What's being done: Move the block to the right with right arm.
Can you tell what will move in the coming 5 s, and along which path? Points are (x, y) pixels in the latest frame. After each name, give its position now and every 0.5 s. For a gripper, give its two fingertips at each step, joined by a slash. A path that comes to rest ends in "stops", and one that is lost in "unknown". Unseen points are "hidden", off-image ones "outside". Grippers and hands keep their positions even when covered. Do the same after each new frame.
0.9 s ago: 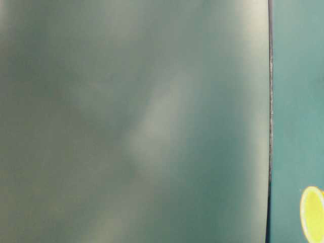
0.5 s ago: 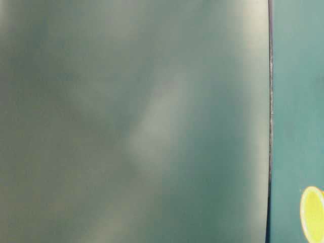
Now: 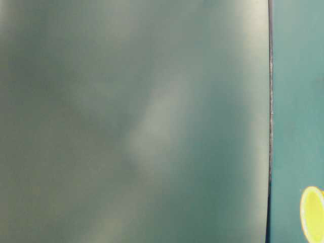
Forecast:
black robot gripper: outside (127, 8)/(133, 4) (212, 31)/(218, 25) (289, 41)/(294, 32) outside outside (311, 10)/(318, 4) outside outside outside outside

